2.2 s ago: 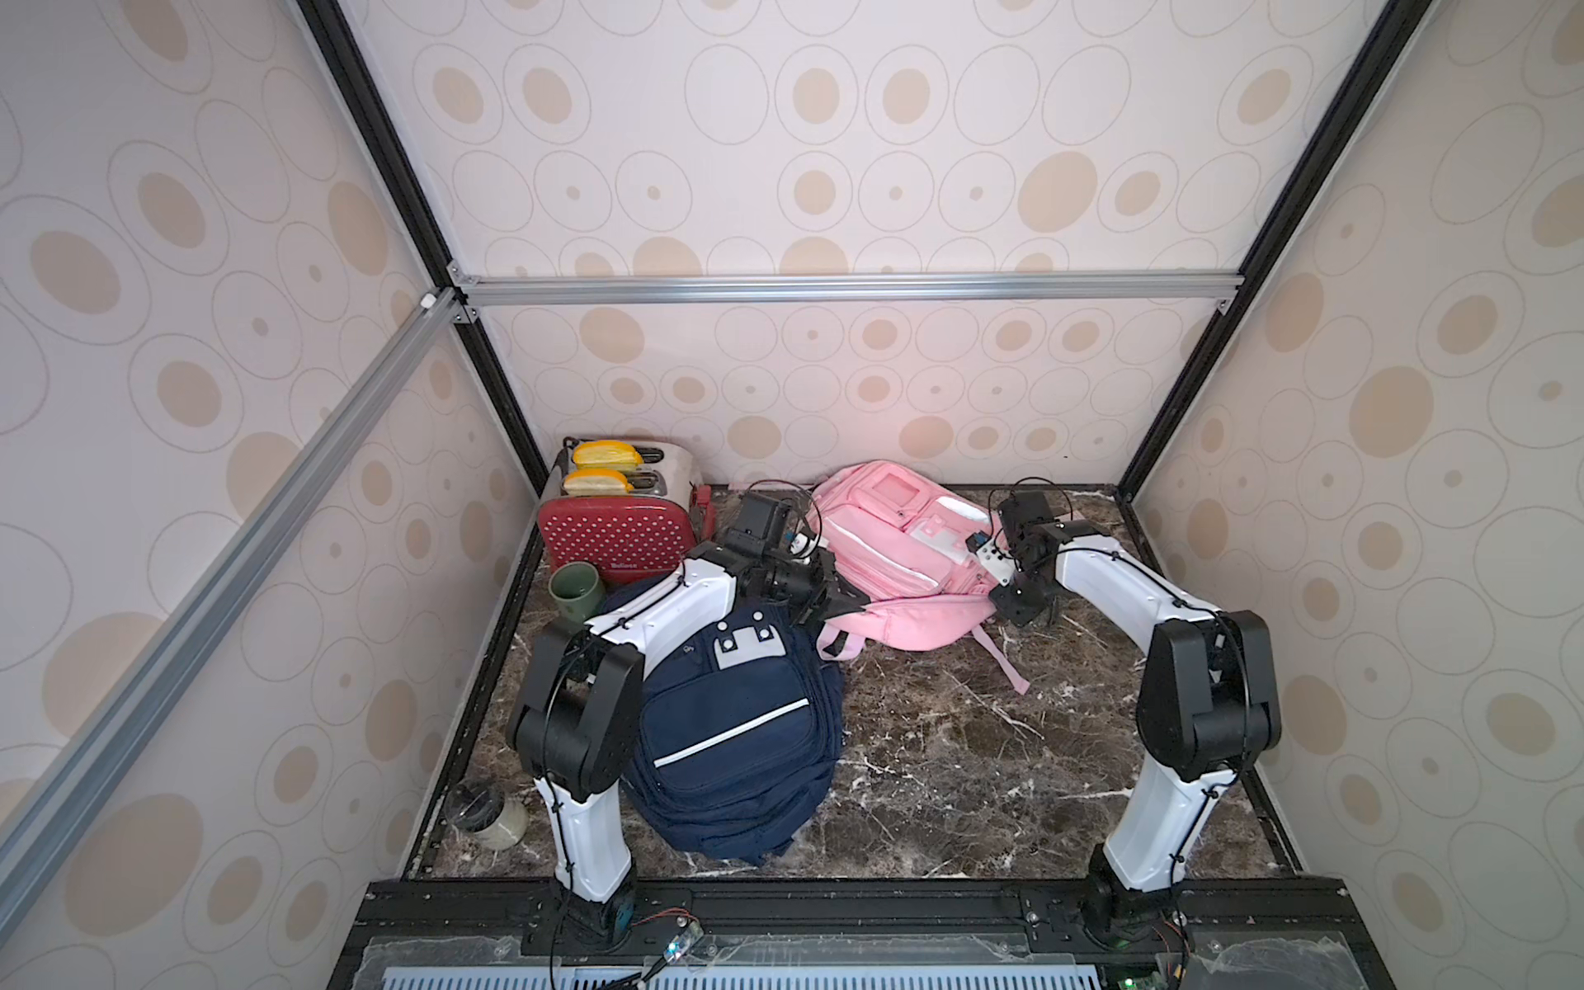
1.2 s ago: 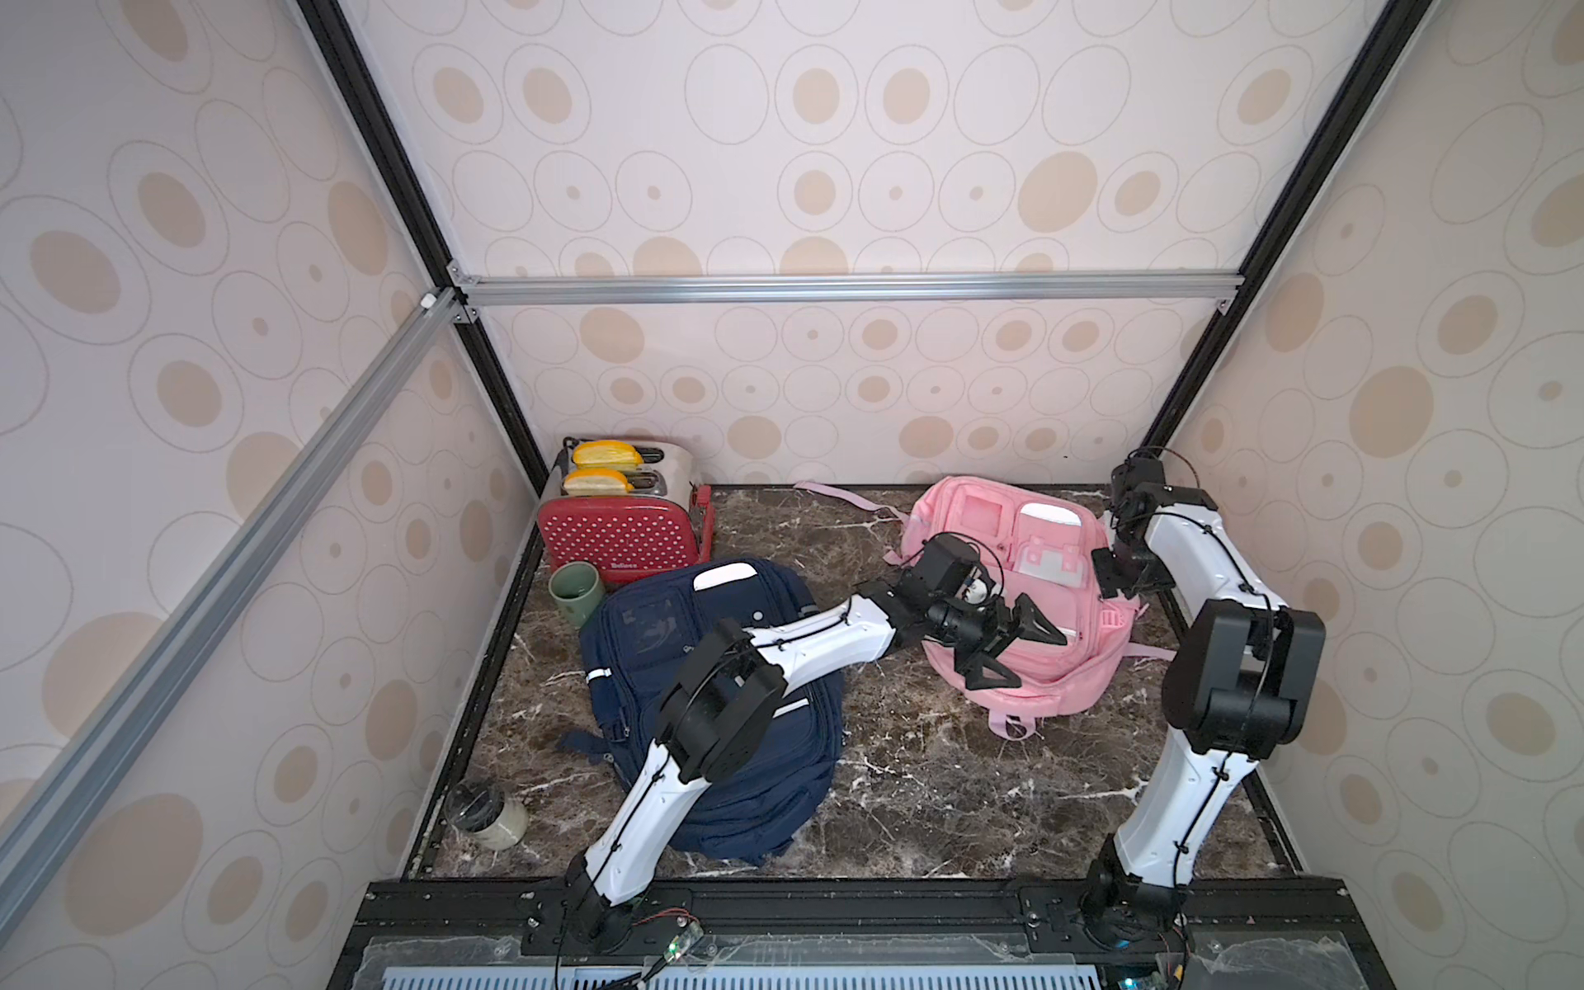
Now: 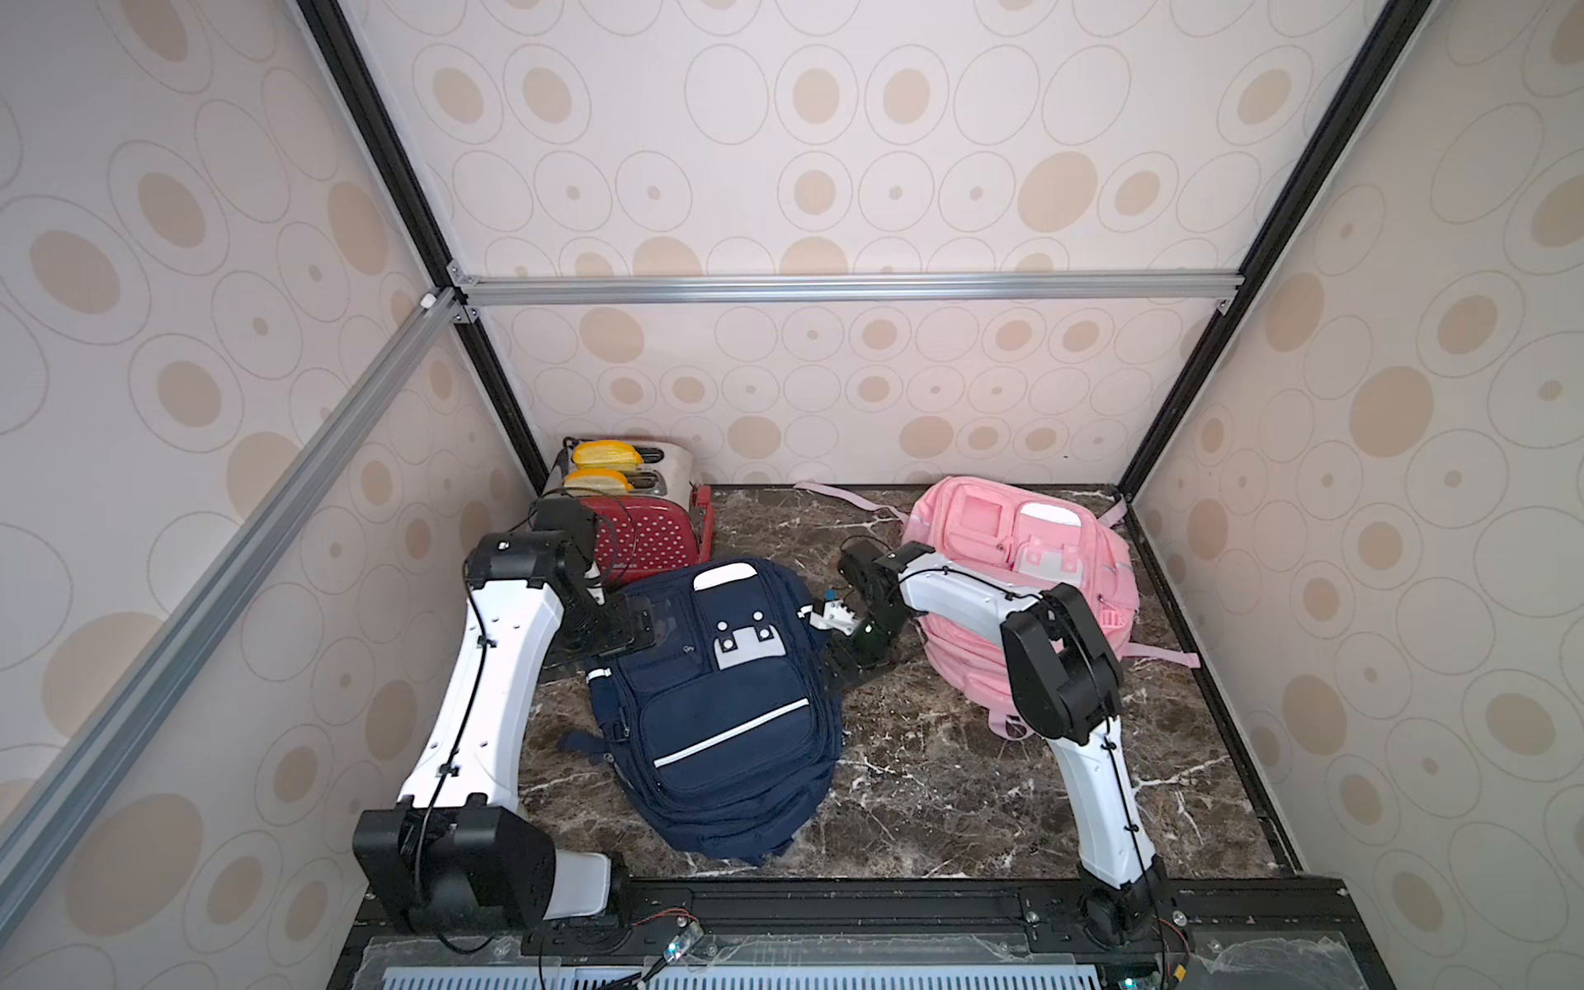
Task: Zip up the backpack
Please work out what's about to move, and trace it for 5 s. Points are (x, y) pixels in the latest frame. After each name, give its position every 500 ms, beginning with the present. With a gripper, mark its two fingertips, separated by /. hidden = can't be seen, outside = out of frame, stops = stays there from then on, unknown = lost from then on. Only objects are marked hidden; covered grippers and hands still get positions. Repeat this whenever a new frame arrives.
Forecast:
navy blue backpack: (718, 705) (743, 703) (802, 668) (807, 655) (809, 653) stops
robot's left gripper: (577, 678)/(645, 647) (558, 694)/(622, 655) (614, 698)/(660, 661) (666, 670)/(697, 639) (699, 647)/(699, 647) (698, 632)/(698, 632) (706, 634)/(706, 634) (708, 633)/(708, 633) (709, 636)/(709, 635) stops
robot's right gripper: (822, 693)/(851, 689) (858, 687)/(858, 687) (912, 649)/(912, 649) (908, 628)/(912, 627) (907, 625)/(912, 623) (894, 590)/(916, 586) (775, 661)/(789, 645) (756, 690)/(771, 673) (744, 679)/(756, 666) (744, 681)/(744, 681) (763, 702)/(763, 702)

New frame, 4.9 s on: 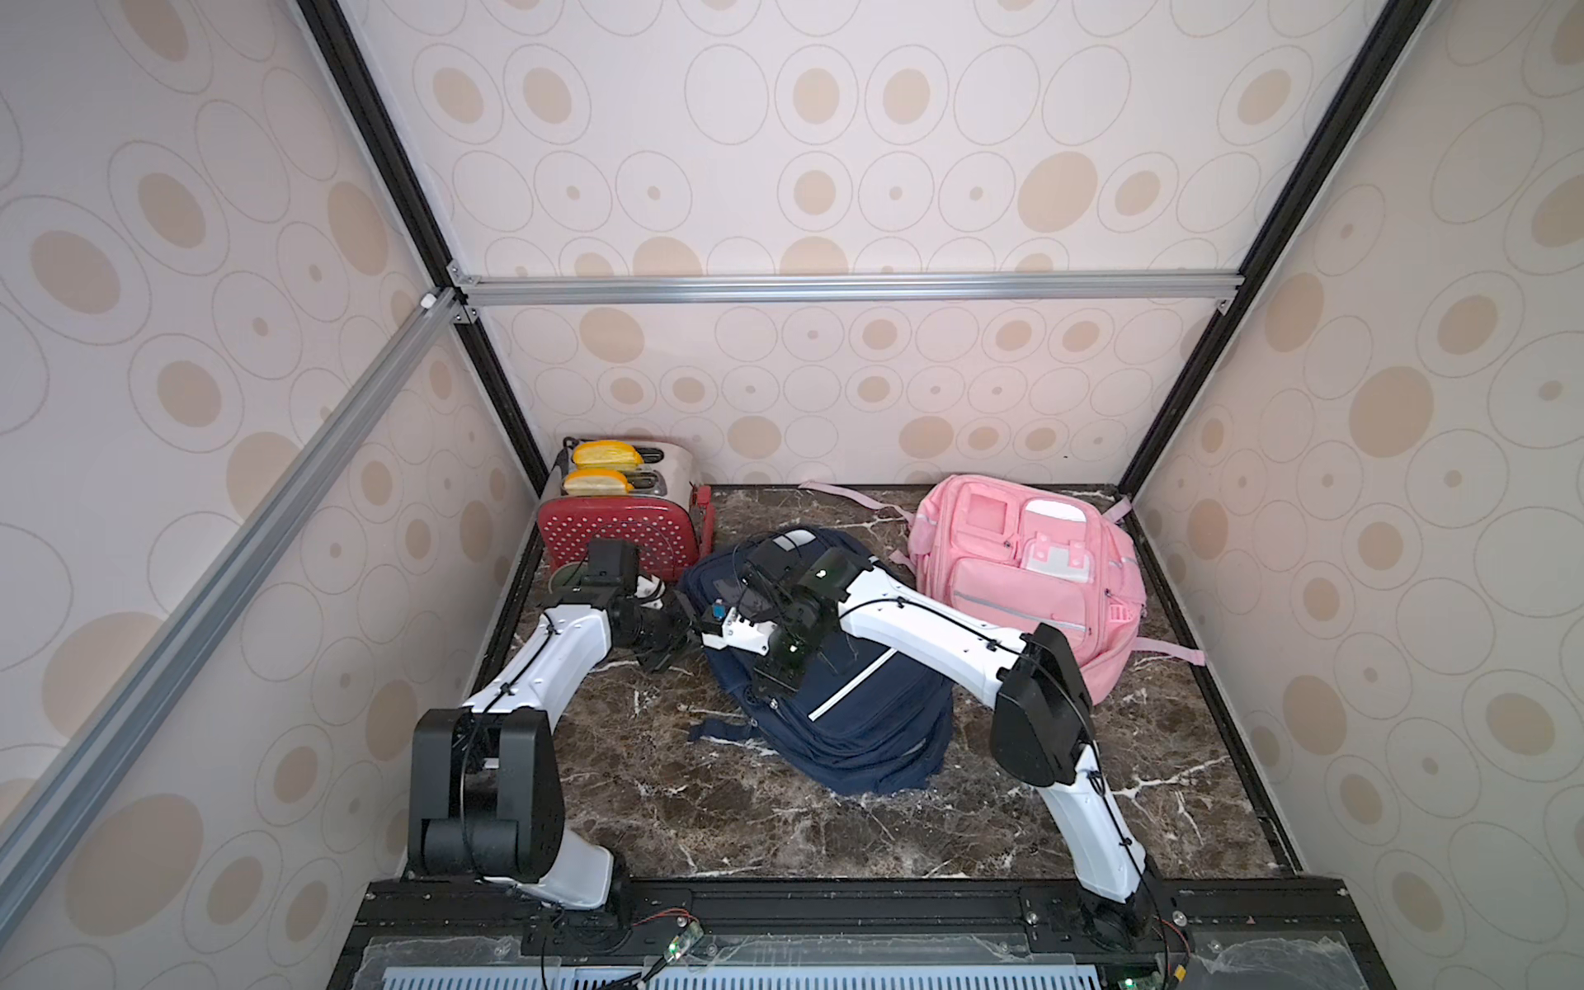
robot's right gripper: (757, 695)/(757, 695) (821, 783)/(821, 783) (768, 716)/(781, 693) (773, 746)/(787, 729) (776, 738)/(791, 721) (775, 728)/(788, 712) (775, 732)/(788, 717) (780, 730)/(796, 714) (786, 725)/(794, 718) (790, 726)/(791, 726) (831, 763)/(831, 763)

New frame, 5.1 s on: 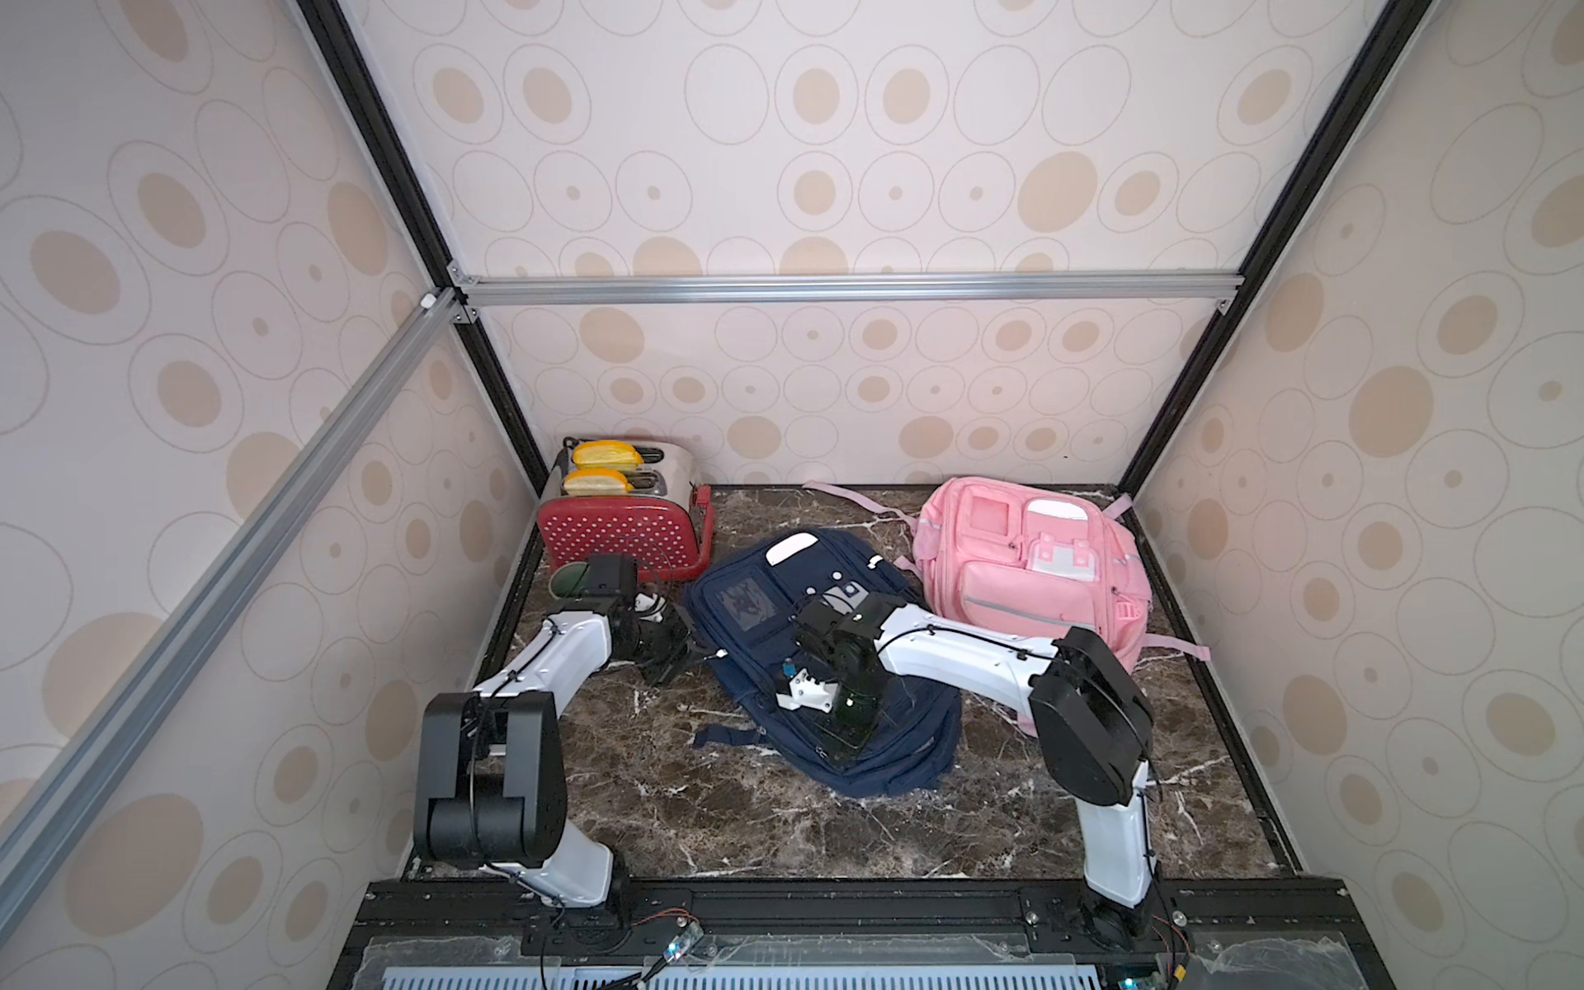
robot's left gripper: (712, 653)/(712, 653) (706, 643)/(706, 643) (673, 618)/(688, 598) (710, 688)/(727, 663) (758, 727)/(778, 699) (769, 726)/(788, 697) (769, 725)/(789, 695) (769, 726)/(788, 695) (769, 726)/(788, 695) (769, 725)/(788, 694) (780, 720)/(800, 682)
robot's right gripper: (838, 765)/(838, 765) (904, 753)/(904, 753) (848, 724)/(848, 724) (827, 732)/(834, 727) (863, 738)/(878, 725) (859, 733)/(869, 716) (851, 745)/(857, 722) (853, 748)/(858, 725) (853, 741)/(856, 732) (854, 735)/(855, 735) (842, 710)/(842, 709)

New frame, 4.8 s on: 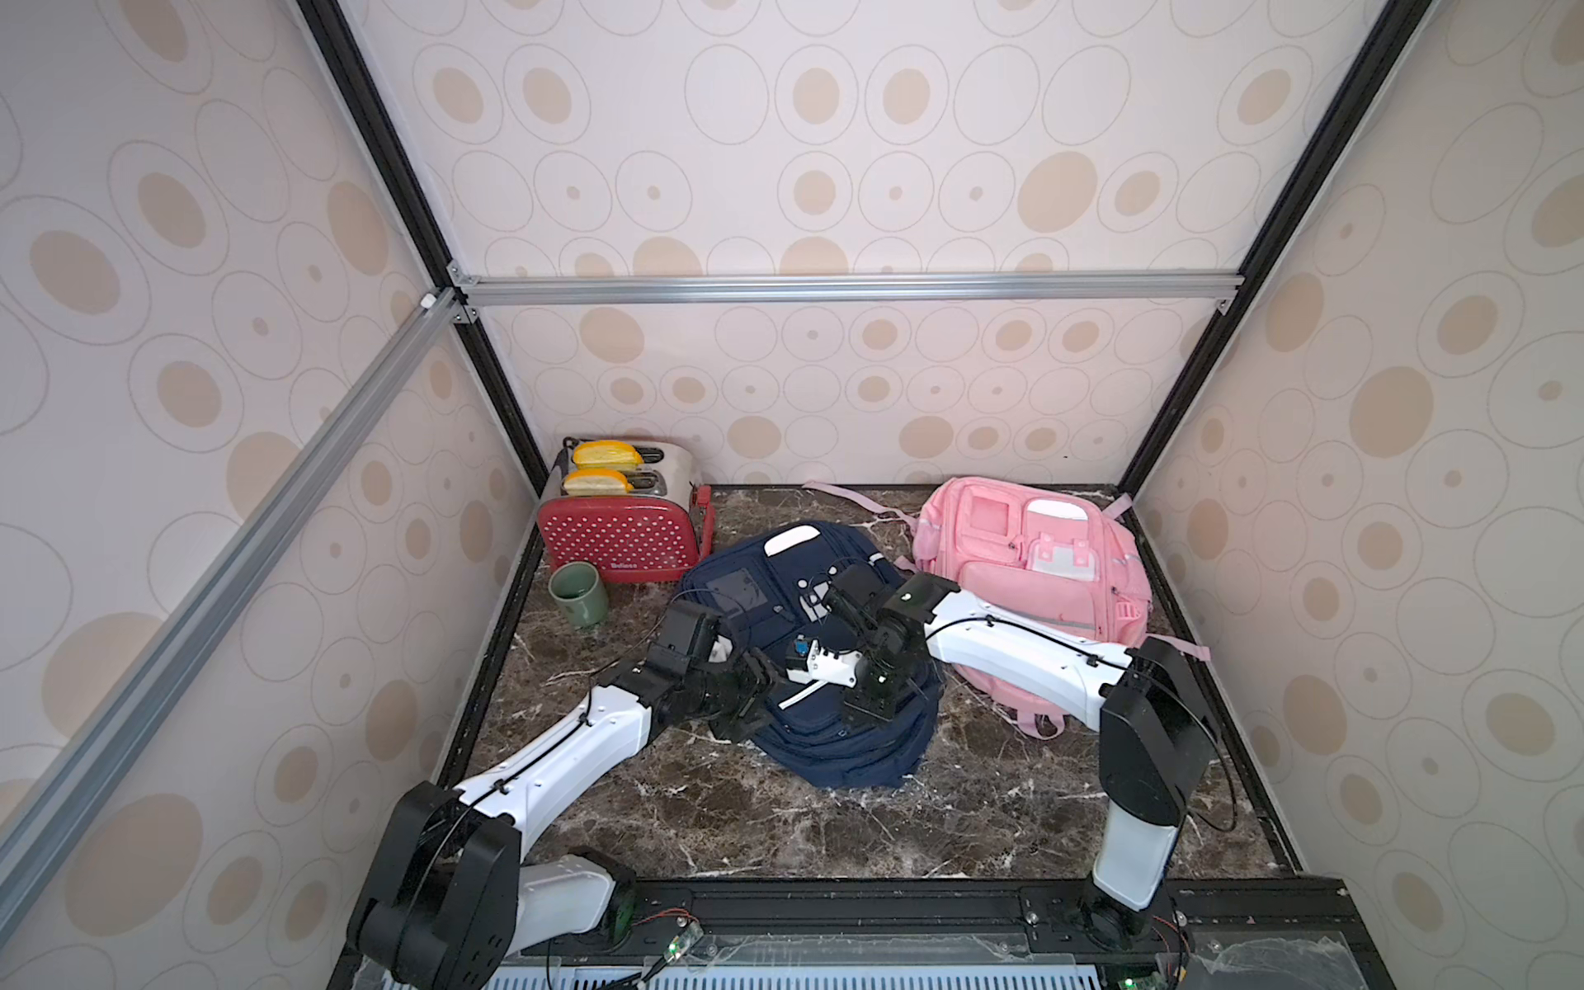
robot's left gripper: (776, 720)/(796, 682) (796, 740)/(813, 700) (810, 728)/(817, 698) (812, 725)/(817, 707) (814, 709)/(814, 708) (789, 702)/(790, 701) (781, 707)/(781, 707) stops
robot's right gripper: (846, 719)/(846, 718) (837, 694)/(837, 694) (837, 697)/(837, 696) (836, 690)/(836, 690) (872, 701)/(872, 701) (938, 648)/(938, 648) (893, 683)/(907, 665) (893, 741)/(902, 722) (879, 729)/(888, 712) (864, 737)/(872, 723) (859, 733)/(860, 732)

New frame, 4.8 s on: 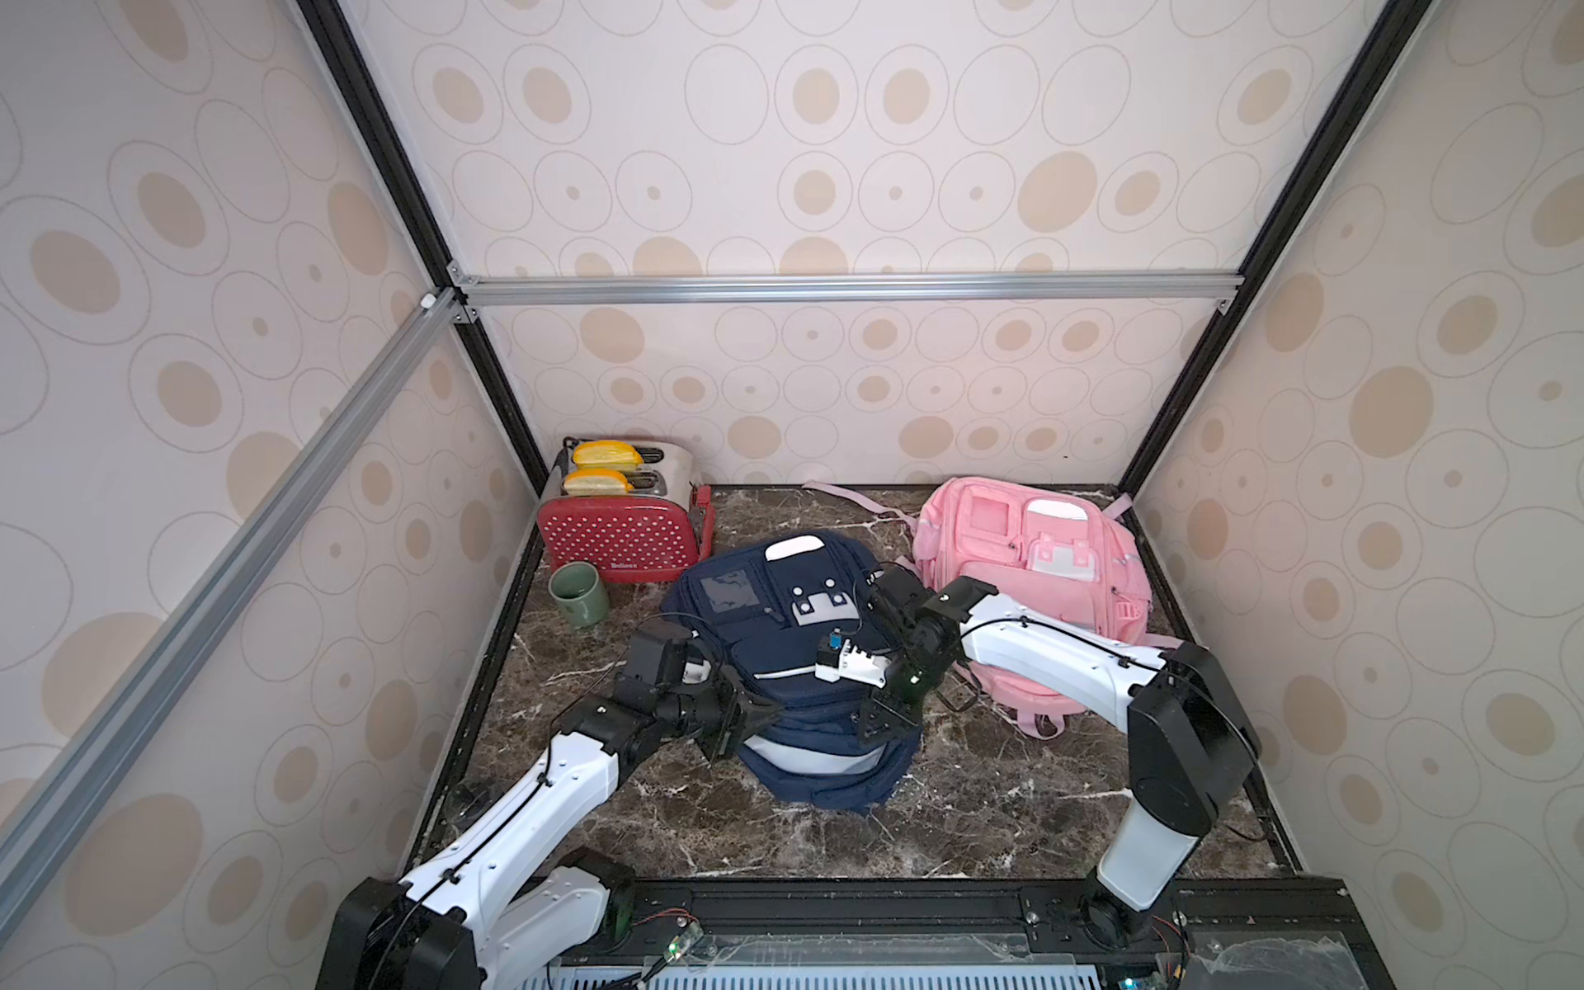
navy blue backpack: (797, 666) (797, 666) (778, 679) (758, 693) (747, 697) (741, 698) (738, 697) (738, 694) (742, 697) (749, 702) (775, 687)
robot's left gripper: (780, 711)/(780, 710) (780, 712)/(780, 711) (732, 733)/(732, 733) (687, 737)/(699, 712) (738, 742)/(749, 711) (781, 748)/(791, 716) (784, 747)/(791, 714) (785, 742)/(789, 725) (788, 737)/(788, 737) (773, 748)/(773, 748) (781, 751)/(781, 751)
robot's right gripper: (858, 738)/(863, 730) (860, 733)/(861, 731) (895, 731)/(896, 730) (864, 735)/(865, 734) (840, 732)/(842, 730) (835, 725)/(836, 723) (832, 716)/(833, 714) (831, 714)/(832, 712) (841, 728)/(842, 726) (864, 714)/(865, 712) (868, 660)/(869, 659)

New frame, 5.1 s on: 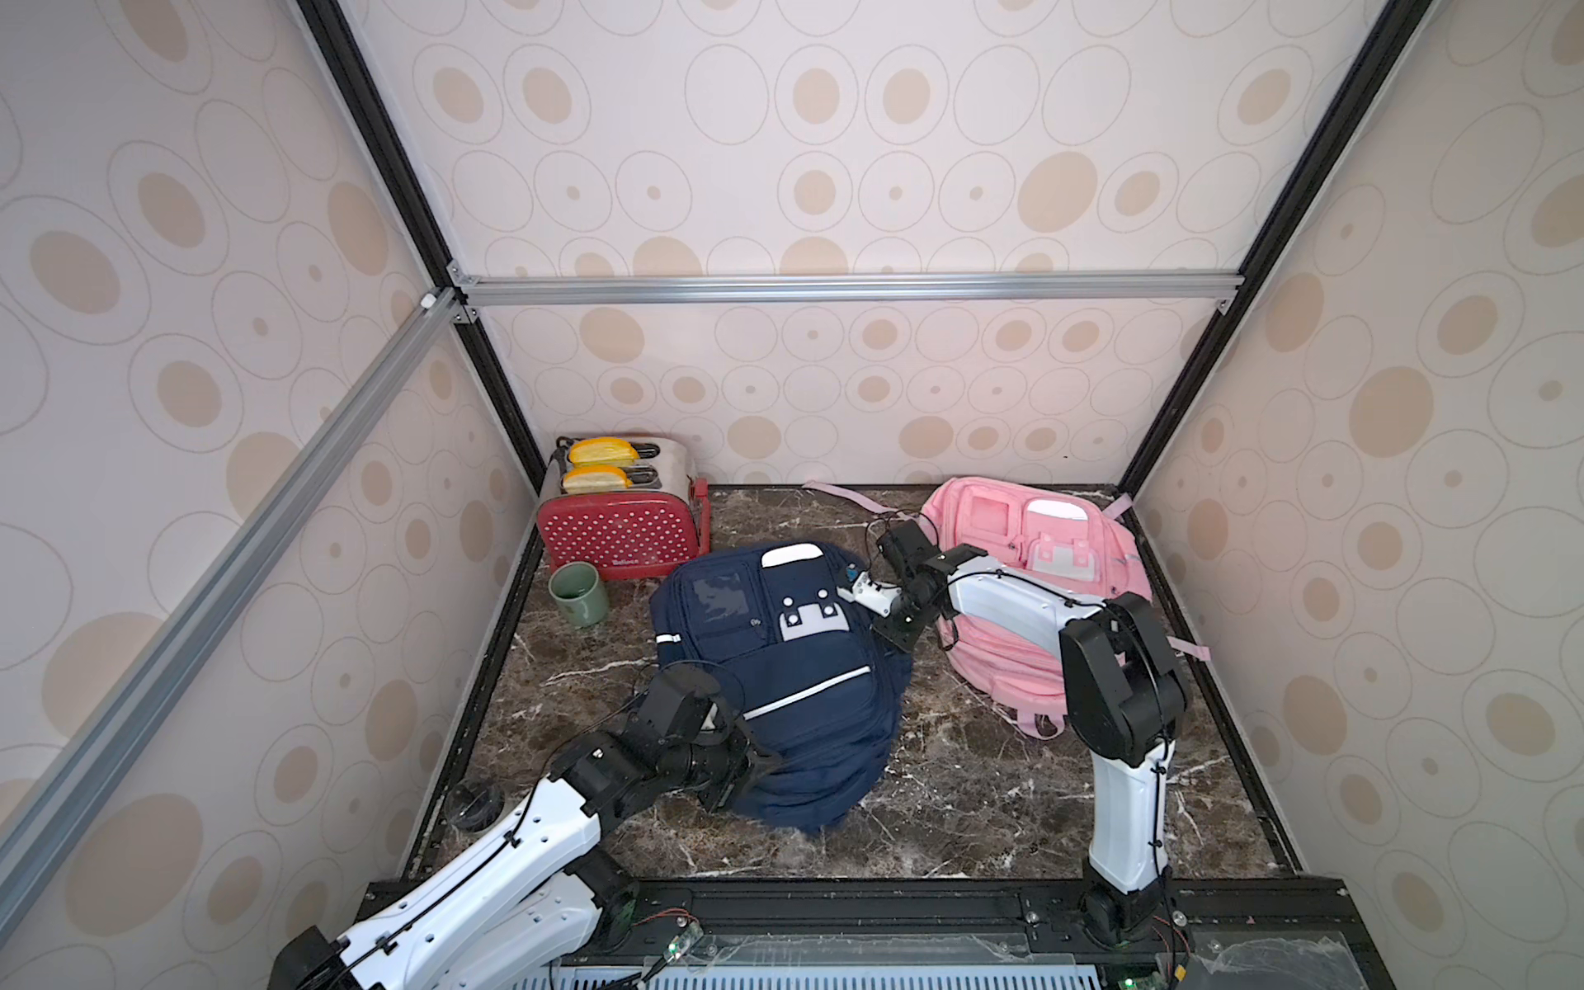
navy blue backpack: (785, 681) (822, 671) (822, 671) (822, 669) (821, 659) (816, 641) (813, 629) (812, 621) (811, 616) (808, 605) (804, 601)
robot's left gripper: (777, 760)/(777, 760) (740, 739)/(765, 706) (691, 704)/(725, 683) (707, 687)/(725, 675) (724, 668)/(724, 668) (726, 637)/(727, 636) (735, 638)/(735, 638) (744, 636)/(744, 635) (748, 625)/(748, 625) stops
robot's right gripper: (882, 635)/(883, 634) (894, 629)/(915, 612) (879, 679)/(909, 664) (887, 713)/(918, 704) (884, 717)/(914, 710) (880, 643)/(909, 640) (881, 637)/(907, 632) (815, 716)/(835, 699) (773, 713)/(794, 691) (762, 683)/(788, 663) (770, 682)/(798, 661)

